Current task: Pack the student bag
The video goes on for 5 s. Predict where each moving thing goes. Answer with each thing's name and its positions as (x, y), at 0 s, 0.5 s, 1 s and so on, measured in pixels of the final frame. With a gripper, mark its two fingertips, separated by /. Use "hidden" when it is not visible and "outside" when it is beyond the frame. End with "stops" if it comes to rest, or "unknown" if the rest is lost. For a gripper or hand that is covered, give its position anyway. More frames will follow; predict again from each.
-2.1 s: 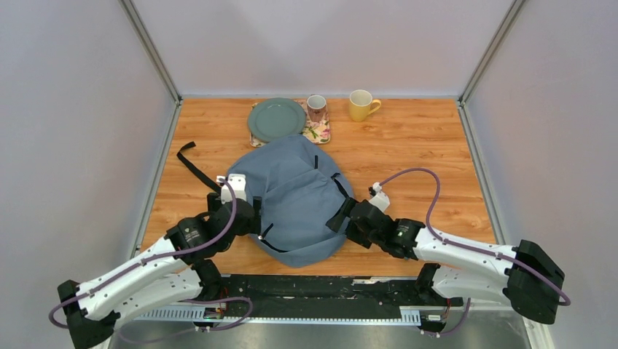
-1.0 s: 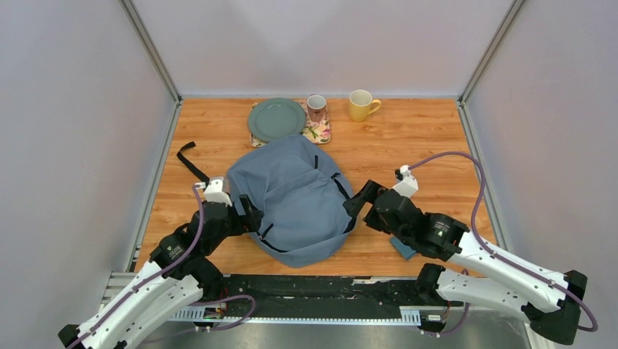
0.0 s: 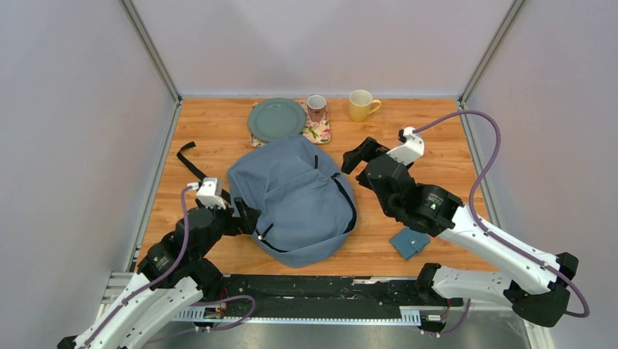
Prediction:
robot's left gripper: (234, 208)/(259, 209) (236, 214)/(259, 212) (238, 217)/(261, 215) (241, 215)/(264, 214) (241, 214)/(263, 212) (236, 221)/(258, 217) (239, 219)/(257, 215) (253, 215)/(253, 215) (259, 211)/(259, 211) (263, 210)/(263, 210) (265, 211)/(265, 211)
robot's right gripper: (347, 154)/(372, 166) (311, 194)/(335, 197) (314, 190)/(338, 191) (311, 193)/(334, 196) (297, 221)/(313, 223) (290, 225)/(306, 227) (278, 228)/(293, 231) (270, 229)/(285, 234) (266, 229)/(281, 235) (271, 227)/(277, 231) (276, 226)/(276, 226)

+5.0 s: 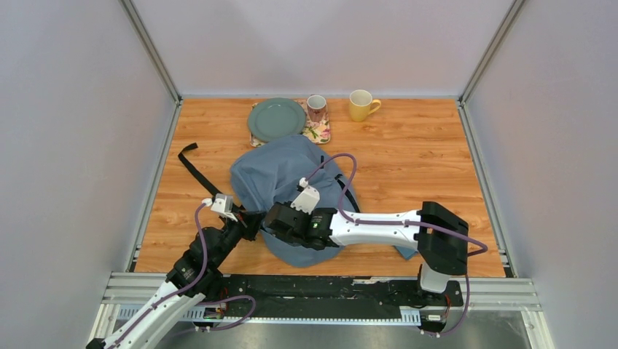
robot's left gripper: (265, 211)/(265, 211) (267, 215)/(267, 215) (265, 218)/(265, 218) (258, 223)/(258, 223) (248, 222)/(259, 222) (253, 238)/(269, 232) (264, 246)/(277, 236) (268, 240)/(268, 240) (254, 229)/(254, 229) (227, 220)/(248, 218) (267, 213)/(282, 226)
robot's right gripper: (276, 226)/(276, 226) (280, 222)/(280, 222) (284, 226)/(284, 226) (294, 240)/(294, 240) (311, 235)/(311, 235) (313, 234)/(313, 234) (311, 234)/(311, 234) (313, 236)/(313, 236) (320, 228)/(320, 228) (328, 227)/(328, 227) (326, 230)/(326, 230)

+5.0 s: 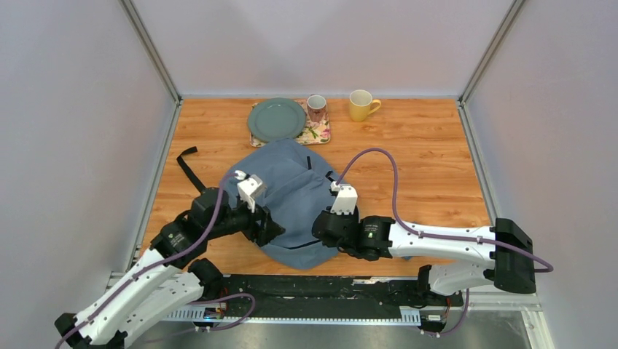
robot's left gripper: (271, 215)/(285, 229) (299, 233)/(309, 255) (308, 247)/(308, 247) (294, 250)/(294, 251) (297, 238)/(305, 250) (316, 247)/(323, 260) (313, 255)/(313, 255) (298, 253)/(298, 253) (291, 245)/(299, 256) (313, 255)/(316, 259) (308, 260)/(308, 260)
robot's right gripper: (325, 230)/(325, 230) (324, 230)/(324, 230) (329, 231)/(329, 231) (336, 224)/(336, 224) (337, 227)/(337, 227) (339, 227)/(339, 227) (340, 224)/(340, 224) (334, 218)/(334, 218) (331, 226)/(332, 226) (328, 229)/(328, 229) (344, 223)/(344, 223)

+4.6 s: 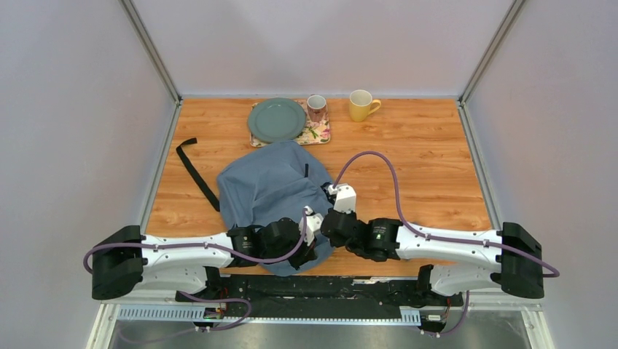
blue-grey backpack: (279, 206) (278, 208) (277, 209) (277, 211) (276, 213) (275, 216) (276, 216) (290, 212) (296, 210) stops
robot's left gripper: (316, 256)/(316, 256) (305, 260)/(305, 260) (294, 248)/(304, 262) (318, 244)/(328, 260) (321, 255)/(321, 255) (315, 269)/(315, 269) (313, 269)/(313, 269) (317, 263)/(317, 263) (306, 251)/(318, 268) (294, 226)/(311, 241) (264, 221)/(287, 233)
robot's right gripper: (331, 228)/(331, 228) (343, 222)/(343, 222) (337, 222)/(337, 222) (333, 225)/(333, 225) (334, 220)/(334, 220) (323, 210)/(323, 210) (325, 201)/(325, 201) (353, 205)/(353, 205) (349, 210)/(365, 213) (352, 215)/(369, 222) (338, 225)/(350, 231)

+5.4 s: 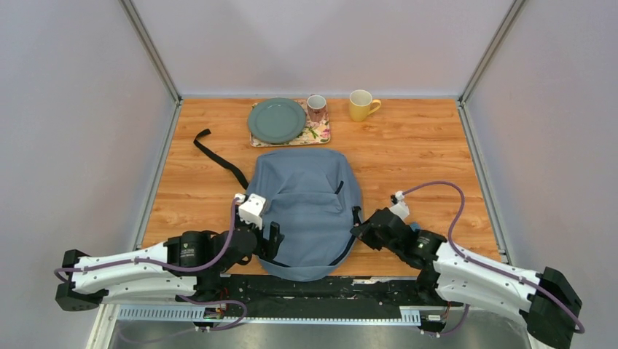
robot's left gripper: (259, 223)/(283, 234) (304, 181)/(329, 195) (343, 181)/(362, 198) (343, 183)/(359, 197) (345, 189)/(355, 199) (348, 193)/(351, 195) (345, 194)/(345, 194) (343, 190)/(343, 190) (340, 191)/(340, 191) (339, 190)/(339, 190) (318, 191)/(318, 191)
robot's right gripper: (353, 230)/(353, 230) (357, 235)/(357, 235) (357, 234)/(357, 234) (358, 235)/(358, 235) (358, 235)/(358, 235) (359, 235)/(359, 235) (363, 230)/(374, 241) (359, 216)/(369, 222) (344, 203)/(354, 207) (340, 202)/(346, 205) (346, 203)/(346, 203)

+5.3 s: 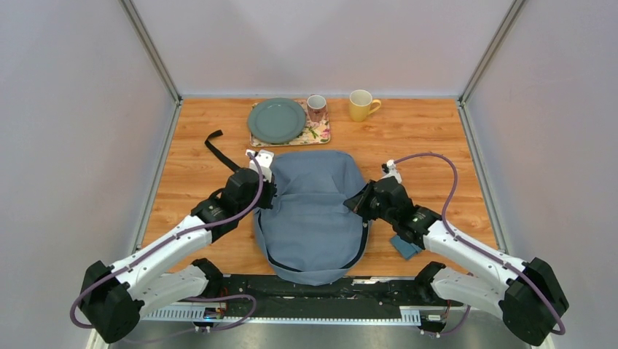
small teal wallet: (409, 242) (409, 242) (409, 242) (409, 242) (409, 242) (405, 239) (395, 231) (392, 227) (392, 226) stops
robot's left gripper: (273, 188)/(273, 188) (252, 206)/(268, 210) (230, 216)/(255, 217) (249, 206)/(271, 212) (266, 211)/(285, 221) (261, 215)/(280, 224) (262, 216)/(281, 225) stops
robot's right gripper: (347, 201)/(347, 201) (345, 201)/(356, 207) (382, 201)/(398, 213) (416, 218)/(431, 237) (408, 225)/(423, 245) (401, 232)/(418, 250) (381, 225)/(400, 234) (381, 219)/(401, 230) (382, 225)/(397, 235) (381, 222)/(395, 232) (378, 222)/(392, 232)

